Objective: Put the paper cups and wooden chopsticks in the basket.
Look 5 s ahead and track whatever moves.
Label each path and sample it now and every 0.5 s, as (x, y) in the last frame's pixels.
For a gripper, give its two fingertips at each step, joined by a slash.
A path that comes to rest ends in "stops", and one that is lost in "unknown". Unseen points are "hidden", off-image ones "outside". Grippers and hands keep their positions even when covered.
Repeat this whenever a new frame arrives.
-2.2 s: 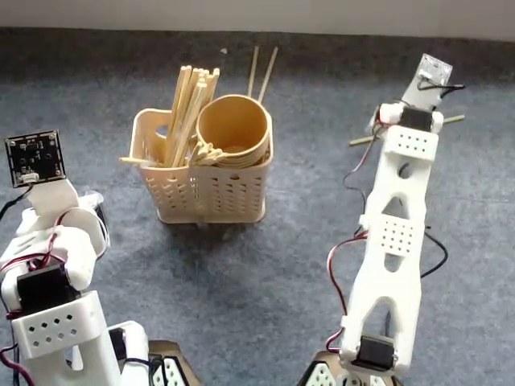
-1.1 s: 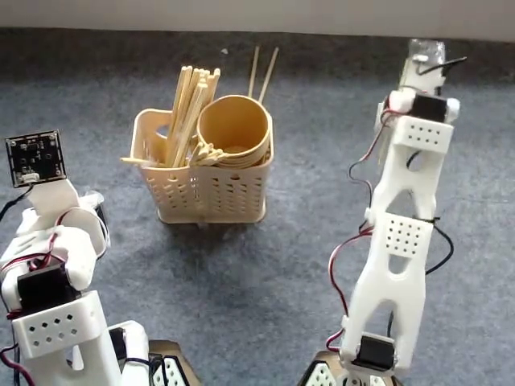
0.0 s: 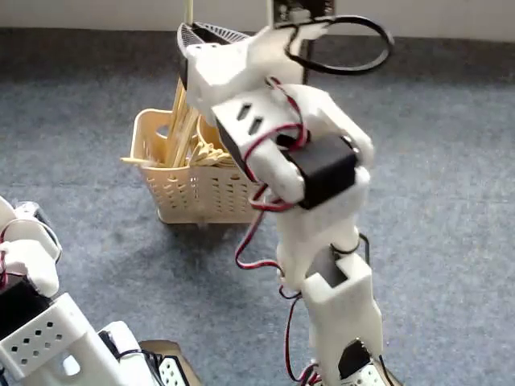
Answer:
wooden chopstick: (188, 44) (176, 56) (169, 80) stops
left gripper: (32, 223)/(46, 216) (35, 219)/(49, 211) (35, 218)/(49, 211) (35, 211)/(49, 203) (36, 178)/(51, 171) (36, 146)/(53, 138) (75, 121)/(94, 115) (138, 101)/(161, 98) (138, 110)/(156, 109) (127, 85)/(145, 83) (85, 62)/(106, 58)
right gripper: (182, 25)/(194, 24) (169, 38)/(181, 37) (177, 44)/(196, 41) (249, 17)/(280, 13) (317, 59)/(347, 59) (385, 102)/(414, 105) (395, 157)/(423, 160) (366, 221)/(394, 221) (365, 228)/(393, 229) (362, 233)/(390, 233) (354, 242)/(382, 240)

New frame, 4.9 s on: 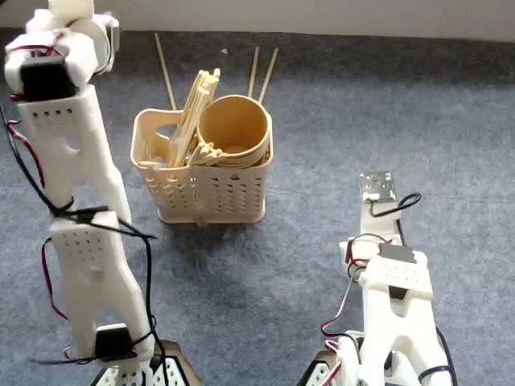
beige plastic basket: (204, 166) (204, 166) (204, 166) (205, 169) (206, 172) (233, 166) (293, 152) (335, 161) (355, 165) stops
stack of paper cups: (233, 133) (233, 133) (233, 133) (235, 138) (237, 143) (266, 139) (330, 129) (377, 143) (398, 145) (389, 142) (391, 142)
bundle of wooden chopsticks: (190, 129) (190, 129) (190, 129) (190, 133) (191, 140) (220, 134) (286, 118) (332, 128) (354, 130) (349, 126) (351, 126)
left gripper: (87, 52)/(107, 48) (76, 101)/(101, 96) (14, 117)/(32, 111) (2, 123)/(18, 116) (2, 125)/(18, 118) (2, 127)/(18, 120) (2, 127)/(18, 120) (16, 126)/(34, 120) (83, 117)/(104, 114) (169, 105)/(191, 108) (217, 107)/(237, 113)
right gripper: (352, 248)/(380, 245) (360, 219)/(389, 219) (321, 117)/(359, 114) (295, 114)/(326, 111) (273, 137)/(293, 134) (287, 144)/(300, 142) (352, 135)/(365, 137) (397, 148)/(410, 152) (410, 150)/(429, 156) (395, 139)/(428, 145) (406, 125)/(455, 130)

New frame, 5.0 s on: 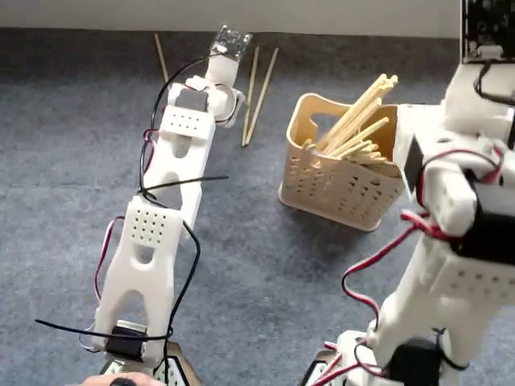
wooden chopstick: (250, 96) (250, 96) (251, 96) (253, 95) (251, 91) (247, 84) (244, 79) (242, 87) (241, 94) hidden hidden
wooden chopstick: (262, 96) (262, 96) (262, 95) (263, 91) (261, 91) (258, 94) (256, 96) (257, 96) (258, 97) (254, 98) (246, 100)
left gripper: (217, 107)/(237, 113) (221, 98)/(241, 103) (238, 110)/(255, 115) (243, 114)/(253, 117) (241, 111)/(249, 114) (235, 105)/(242, 108) (230, 101)/(238, 104) (230, 108)/(243, 112) (230, 115)/(248, 120) (240, 118)/(250, 121) (229, 113)/(241, 116)
right gripper: (406, 125)/(455, 130) (384, 212)/(440, 212) (369, 240)/(430, 240) (367, 240)/(425, 243) (367, 239)/(424, 243) (368, 236)/(425, 241) stops

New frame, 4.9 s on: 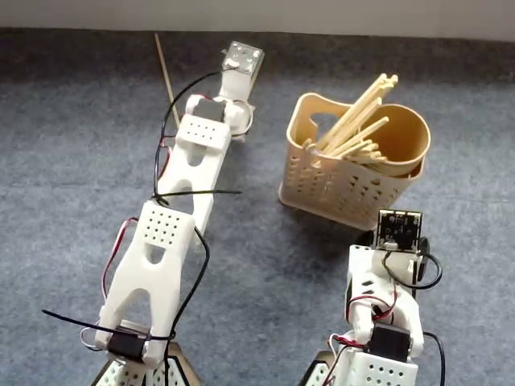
wooden chopstick: hidden (240, 98) (240, 99) (241, 100) (241, 100) (237, 89) (254, 48) (339, 21) (338, 29) (124, 101) (174, 58)
wooden chopstick: (246, 100) (246, 100) (248, 100) (249, 101) (249, 101) (242, 89) (258, 49) (343, 24) (342, 32) (129, 103) (180, 60)
left gripper: (232, 115)/(242, 118) (219, 103)/(234, 106) (218, 106)/(234, 109) (219, 110)/(235, 114) (227, 119)/(241, 123) (226, 114)/(237, 117) (244, 77)/(253, 81) (326, 36)/(343, 47) (321, 38)/(342, 53) (117, 140)/(141, 151) (151, 115)/(173, 122)

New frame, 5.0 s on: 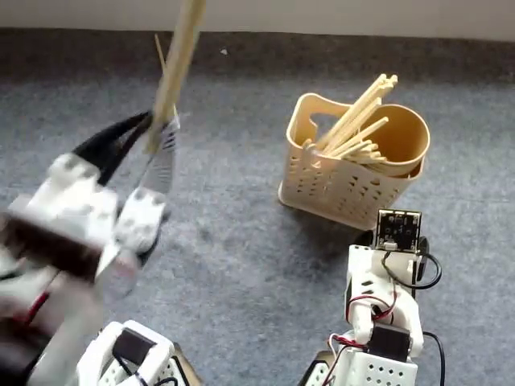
wooden chopstick: (174, 58) (301, 26) (381, 47) (377, 60) (354, 54) (380, 58) (384, 63) (346, 92) (326, 114) (319, 119) (320, 120)
wooden chopstick: (180, 60) (305, 27) (385, 50) (380, 62) (357, 56) (383, 61) (388, 66) (349, 132) (319, 199) (307, 201) (307, 201)
left gripper: (151, 115)/(173, 122) (286, 48)/(303, 55) (351, 84)/(364, 92) (336, 99)/(348, 108) (323, 91)/(335, 99) (338, 104)/(350, 113) (332, 121)/(345, 130) (316, 127)/(344, 143) (305, 121)/(342, 141) (254, 92)/(289, 106) (110, 26)/(149, 30)
right gripper: (369, 232)/(425, 239) (389, 230)/(443, 248) stops

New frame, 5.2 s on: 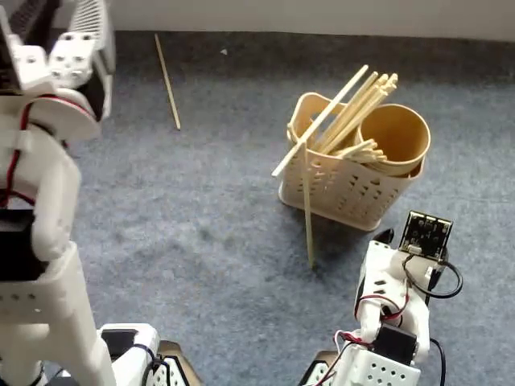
wooden chopstick: (320, 121) (320, 121) (320, 121) (324, 124) (325, 125) (325, 125) (325, 125) (325, 125) (325, 125) (326, 123) (333, 114)
wooden chopstick: (307, 201) (307, 201) (307, 201) (305, 214) (288, 249) (262, 301) (241, 342) (241, 342) (239, 340) (231, 307) (237, 173)
left gripper: (52, 0)/(93, 0) (97, 176)/(124, 172) (101, 179)/(127, 175) (109, 181)/(136, 179) (113, 183)/(140, 180) (115, 183)/(141, 180) (116, 183)/(142, 180) (116, 183)/(142, 181) (119, 185)/(144, 183) (123, 185)/(149, 183) (123, 185)/(149, 183)
right gripper: (391, 229)/(444, 248) (307, 241)/(359, 220) (281, 237)/(327, 213) (293, 223)/(320, 214) (293, 237)/(310, 228) (285, 270)/(298, 253) (277, 300)/(285, 276) (272, 319)/(273, 295) (272, 320)/(266, 303) (272, 295)/(270, 288) (277, 207)/(282, 200)

